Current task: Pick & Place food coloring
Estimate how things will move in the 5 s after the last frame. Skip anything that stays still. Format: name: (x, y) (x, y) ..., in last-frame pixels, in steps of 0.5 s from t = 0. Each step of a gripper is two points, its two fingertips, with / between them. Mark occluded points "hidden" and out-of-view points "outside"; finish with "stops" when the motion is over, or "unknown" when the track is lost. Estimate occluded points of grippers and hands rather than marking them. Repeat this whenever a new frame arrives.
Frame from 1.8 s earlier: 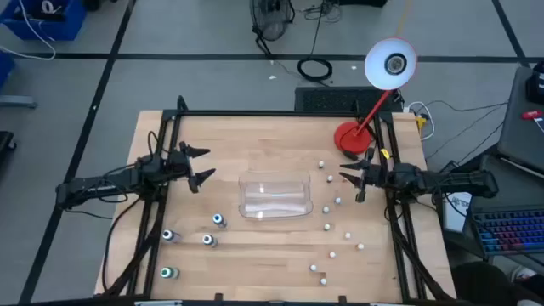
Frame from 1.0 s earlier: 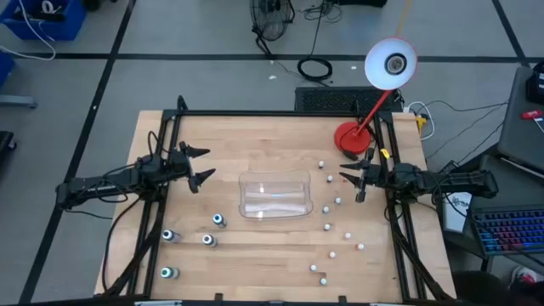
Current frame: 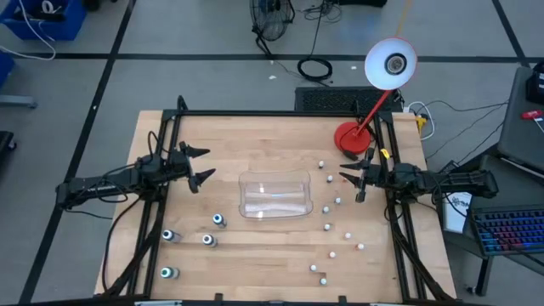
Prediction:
robot's right gripper: (337, 175)/(338, 169) (337, 175)/(338, 169) (337, 175)/(338, 169) (337, 175)/(338, 169) (337, 175)/(338, 169) (338, 174)/(339, 169) (340, 169)/(340, 166) (339, 148)/(346, 140) (321, 148)/(330, 140) (323, 159)/(331, 151) (320, 167)/(327, 159)

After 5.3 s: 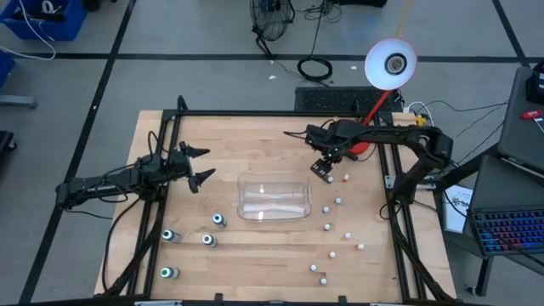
robot's right gripper: (327, 168)/(334, 160) (328, 181)/(336, 173) (326, 184)/(334, 176) (326, 182)/(333, 175) (327, 182)/(333, 175) (329, 180)/(331, 177) (322, 168)/(324, 166) (276, 171)/(276, 168) (260, 198)/(260, 195) (276, 207)/(276, 204) (276, 210)/(277, 200)

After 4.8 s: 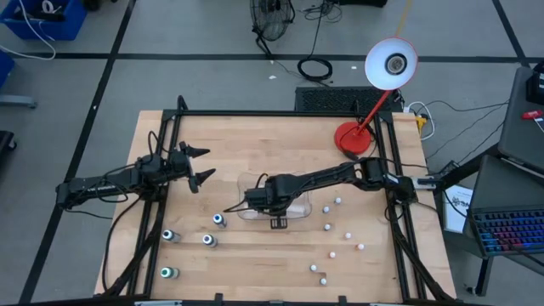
robot's right gripper: (277, 209)/(277, 203) (285, 203)/(288, 192) (323, 170)/(332, 166) (319, 179)/(329, 180) (322, 177)/(331, 178) (320, 177)/(329, 178) (322, 181)/(330, 181) (324, 179)/(330, 178) (327, 178)/(329, 178) (312, 164)/(314, 163) (296, 171)/(297, 169)

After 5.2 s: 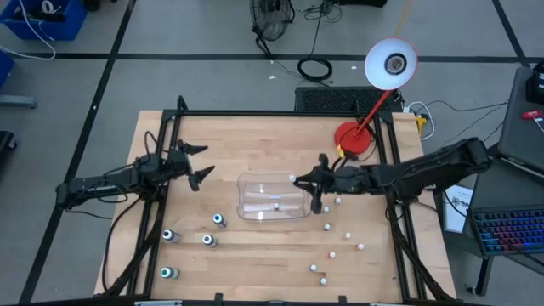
green food coloring bottle: (294, 180) (286, 198) (286, 197) (286, 196) (288, 203) (289, 205) (289, 205) hidden hidden hidden hidden
robot's left gripper: (209, 147)/(215, 165) (207, 145)/(208, 161) (217, 158)/(218, 171) (247, 173)/(245, 193) (290, 196)/(285, 220) (293, 196)/(289, 218) (294, 199)/(291, 213) (294, 201)/(292, 211) (292, 201)/(291, 206) (267, 194)/(267, 198) (256, 197)/(256, 201)
robot's right gripper: (292, 183)/(293, 180) (285, 199)/(286, 196) (285, 198)/(285, 196) (285, 198)/(285, 195) (288, 205)/(288, 202) (289, 206)/(290, 203) (290, 206)/(290, 203) (290, 206)/(290, 203) (290, 206)/(290, 203) (292, 206)/(292, 200) (296, 204)/(296, 198)

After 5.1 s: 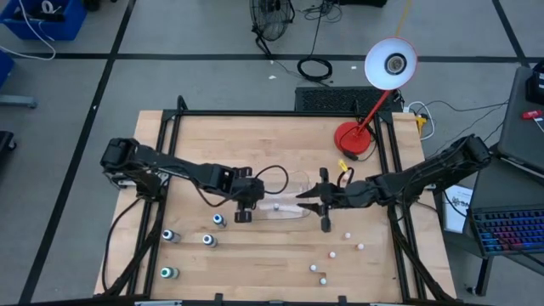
clear plastic container: (274, 196) (274, 196) (255, 199) stops
blue food coloring bottle: (276, 207) (276, 207) (264, 209) stops
robot's left gripper: (257, 197)/(257, 201) (261, 201)/(261, 205) (260, 204)/(260, 208) (260, 202)/(260, 210) (263, 196)/(263, 205) (237, 190)/(234, 201) (214, 184)/(212, 193) (210, 178)/(208, 189) stops
robot's right gripper: (296, 203)/(296, 197) (295, 203)/(295, 197) (295, 203)/(295, 197) (295, 203)/(295, 197) (295, 203)/(295, 197) (316, 202)/(316, 196) (334, 215)/(332, 209) (343, 215)/(340, 209) (336, 171)/(341, 163) (338, 177)/(346, 170) (341, 180)/(350, 174)

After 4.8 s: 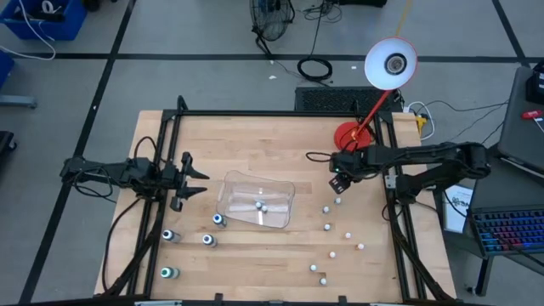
red food coloring bottle: hidden hidden hidden hidden hidden hidden hidden hidden (275, 186) (251, 191) hidden
robot's right gripper: (341, 180)/(350, 174) (341, 180)/(349, 174) (341, 178)/(350, 172) (342, 178)/(350, 172) (342, 178)/(350, 172) (342, 179)/(350, 173) (343, 178)/(349, 174) (334, 173)/(336, 171) (284, 181)/(285, 177) (254, 200)/(254, 196) (271, 209)/(271, 206)

